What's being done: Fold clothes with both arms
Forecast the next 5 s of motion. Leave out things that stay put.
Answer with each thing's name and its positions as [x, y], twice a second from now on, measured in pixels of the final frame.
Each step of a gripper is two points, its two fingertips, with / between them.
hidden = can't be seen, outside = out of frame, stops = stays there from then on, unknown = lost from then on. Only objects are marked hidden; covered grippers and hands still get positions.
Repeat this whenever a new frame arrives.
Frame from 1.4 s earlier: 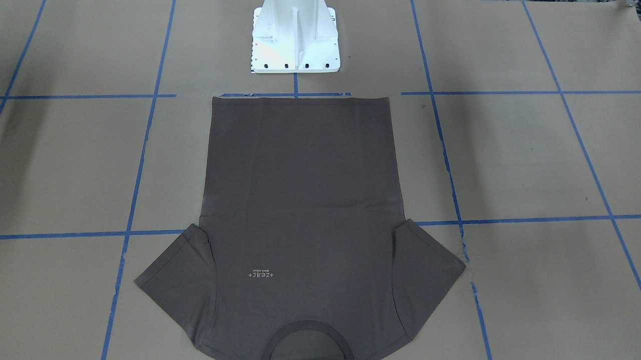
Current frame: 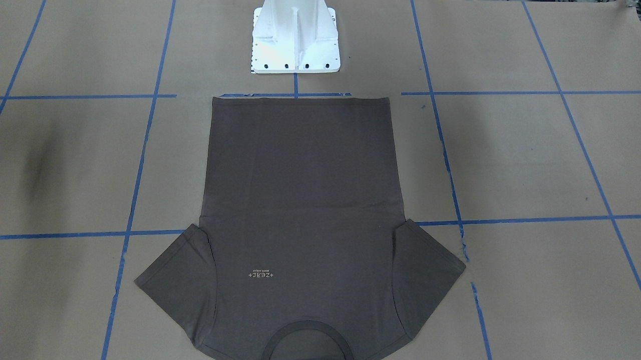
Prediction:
robot's left gripper: outside outside outside outside outside outside outside outside outside outside outside/[635, 201]
robot's right gripper: outside [80, 252]/[35, 262] [146, 272]/[107, 277] [163, 278]/[125, 280] [159, 281]/[125, 282] [150, 282]/[141, 283] [158, 283]/[157, 283] [200, 281]/[199, 281] [245, 271]/[244, 271] [253, 268]/[249, 270] [268, 263]/[238, 268]

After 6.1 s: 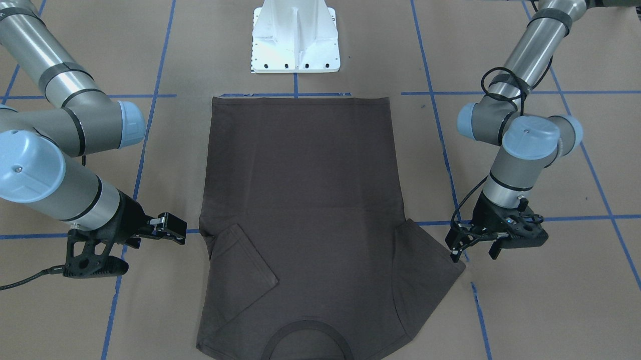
robot's left gripper: [491, 257]/[455, 259] [472, 260]/[438, 262] [473, 264]/[440, 267] [471, 267]/[443, 269] [464, 270]/[446, 271] [451, 270]/[450, 270] [423, 271]/[422, 271] [362, 278]/[361, 278] [351, 273]/[338, 275] [378, 238]/[343, 238] [423, 167]/[388, 165]
robot's right gripper: [183, 240]/[141, 244] [183, 241]/[142, 245] [185, 241]/[143, 245] [185, 241]/[144, 245] [186, 241]/[144, 245] [185, 241]/[143, 245] [184, 241]/[143, 245] [184, 241]/[142, 244] [183, 241]/[142, 244] [191, 212]/[152, 215] [205, 136]/[172, 136]

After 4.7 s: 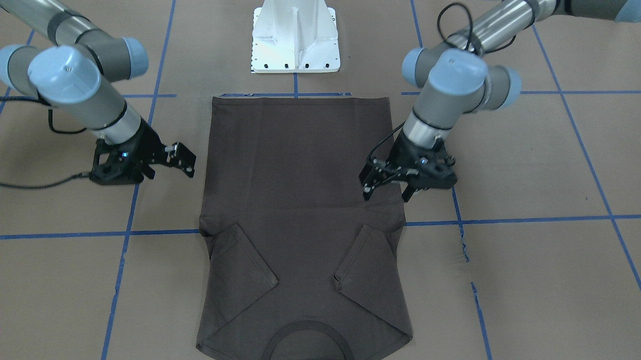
robot's left gripper: [401, 202]/[365, 200] [435, 149]/[399, 146] [439, 140]/[403, 137] [439, 140]/[403, 137] [440, 140]/[404, 137] [440, 141]/[404, 137] [439, 141]/[404, 138] [442, 122]/[410, 123] [413, 93]/[386, 98] [396, 97]/[371, 102] [394, 100]/[372, 105]
robot's right gripper: [192, 176]/[156, 178] [223, 110]/[193, 109] [231, 97]/[202, 94] [230, 100]/[201, 97] [228, 103]/[200, 100] [222, 105]/[209, 103] [217, 103]/[216, 103] stops

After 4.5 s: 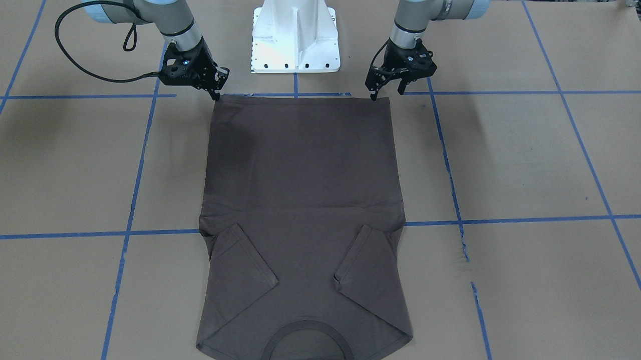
dark brown T-shirt: [302, 235] [302, 235] [302, 235] [302, 234] [302, 231] [303, 209] [304, 181] [305, 181] [307, 200] [309, 218] [310, 223]
robot's left gripper: [396, 96]/[371, 102] [394, 100]/[372, 105] [394, 101]/[375, 106] [385, 104]/[384, 104] [385, 97]/[384, 97] [375, 61]/[375, 61] [374, 33]/[374, 33] [383, 48]/[382, 48] [399, 96]/[399, 96] [407, 158]/[406, 158] [431, 208]/[430, 208]
robot's right gripper: [218, 99]/[217, 99] [218, 99]/[217, 99] [218, 99]/[217, 99] [217, 99]/[216, 99] [215, 95]/[214, 95] [210, 66]/[209, 66] [203, 43]/[202, 44] [197, 77]/[197, 77] [204, 138]/[203, 139] [206, 196]/[205, 196] [200, 246]/[199, 246]

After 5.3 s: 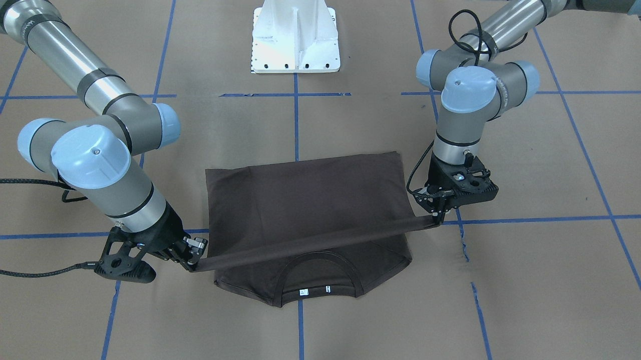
dark brown T-shirt: [311, 226] [311, 226] [311, 226] [311, 226] [311, 226] [311, 226] [306, 221] [278, 188] [249, 155] [238, 143] [238, 143]
robot's left gripper: [437, 221]/[436, 221] [428, 234]/[428, 234] [426, 237]/[421, 238] [441, 228]/[403, 233] [435, 208]/[396, 211] [435, 201]/[395, 203] [436, 201]/[396, 203] [435, 200]/[395, 203] [428, 191]/[388, 193] [408, 159]/[370, 161] [355, 112]/[326, 120]
robot's right gripper: [194, 266]/[193, 266] [205, 277]/[204, 277] [209, 276]/[203, 275] [219, 235]/[188, 233] [222, 180]/[190, 180] [220, 172]/[197, 173] [212, 172]/[211, 172] [194, 143]/[194, 143] [183, 64]/[182, 64] [198, 45]/[184, 45] [211, 70]/[180, 71]

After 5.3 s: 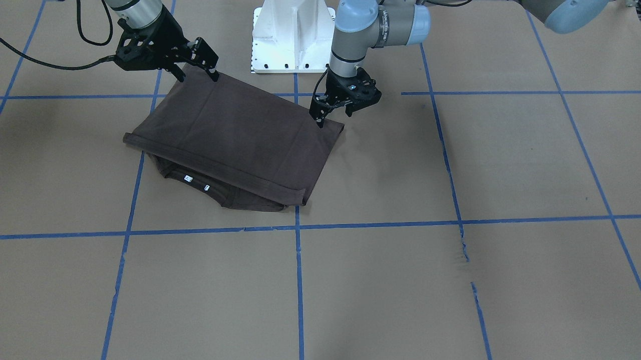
dark brown T-shirt: [238, 143] [239, 144] [241, 145] [246, 149] [265, 162] [283, 185] [297, 205] stops
robot's left gripper: [347, 116]/[320, 125] [346, 122]/[323, 132] [338, 129]/[332, 131] [342, 139]/[342, 139] [362, 177]/[362, 177] [375, 248]/[375, 248] [364, 281]/[363, 282] [378, 284]/[353, 291] [395, 237]/[357, 244] [393, 174]/[354, 177] [391, 164]/[351, 166]
robot's right gripper: [216, 80]/[185, 81] [218, 84]/[187, 84] [217, 85]/[186, 85] [217, 84]/[186, 85] [215, 85]/[184, 85] [215, 86]/[183, 87] [215, 93]/[184, 93] [220, 105]/[188, 104] [228, 123]/[192, 123] [250, 132]/[216, 132] [252, 124]/[219, 125]

